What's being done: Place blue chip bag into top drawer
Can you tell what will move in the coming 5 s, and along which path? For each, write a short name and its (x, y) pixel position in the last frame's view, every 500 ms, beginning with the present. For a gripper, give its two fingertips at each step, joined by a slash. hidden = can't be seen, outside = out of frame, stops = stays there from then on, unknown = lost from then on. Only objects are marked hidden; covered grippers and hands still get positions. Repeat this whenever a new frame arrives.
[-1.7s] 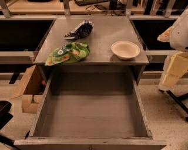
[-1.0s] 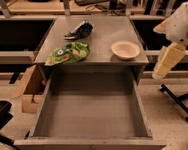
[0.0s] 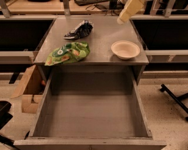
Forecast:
blue chip bag: (80, 30) (80, 30) (80, 30) (80, 30) (80, 30) (79, 30) (78, 30) (77, 30) (76, 29) (77, 25) (82, 18)
robot gripper with yellow fingers: (120, 22)/(122, 18) (115, 25)/(117, 21) (107, 30)/(108, 24) (97, 35)/(98, 28) (87, 40)/(88, 32) (84, 38)/(85, 31) (81, 36)/(82, 30) (78, 34)/(79, 30) (78, 32)/(79, 30) (79, 28)/(80, 26) (86, 20)/(87, 18)

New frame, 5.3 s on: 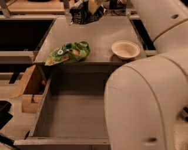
blue chip bag: (87, 12) (102, 16) (118, 19) (127, 31) (122, 57) (117, 83) (113, 93) (113, 94) (113, 95) (112, 109) (112, 109)
robot gripper with yellow fingers: (91, 15)/(92, 12) (106, 21)/(107, 18) (121, 27)/(122, 23) (130, 39)/(130, 35) (124, 63)/(124, 61) (118, 88)/(118, 86) (113, 97)/(113, 94) (113, 97)/(113, 95) (113, 98)/(113, 95) (112, 98)/(113, 94) (124, 98)/(126, 92)

